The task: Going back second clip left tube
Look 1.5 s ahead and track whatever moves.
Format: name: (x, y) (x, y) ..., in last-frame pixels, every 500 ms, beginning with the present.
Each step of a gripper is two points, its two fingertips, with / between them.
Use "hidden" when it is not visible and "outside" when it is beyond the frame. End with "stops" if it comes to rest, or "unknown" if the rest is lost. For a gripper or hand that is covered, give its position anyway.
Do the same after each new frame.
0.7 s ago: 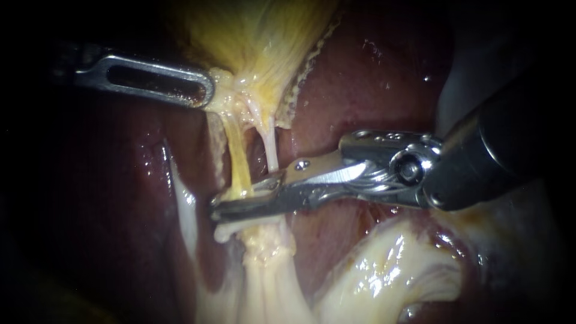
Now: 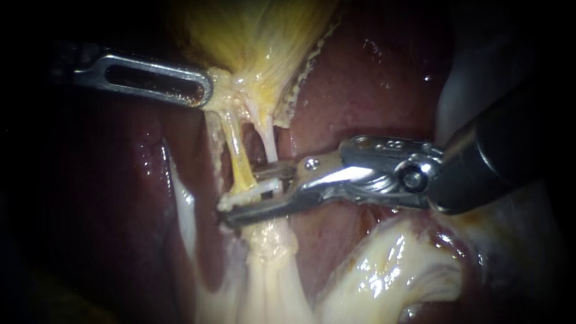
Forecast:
right gripper: (225, 183)/(221, 219) (293, 157)/(288, 217) (327, 154)/(326, 217) (347, 151)/(348, 218)

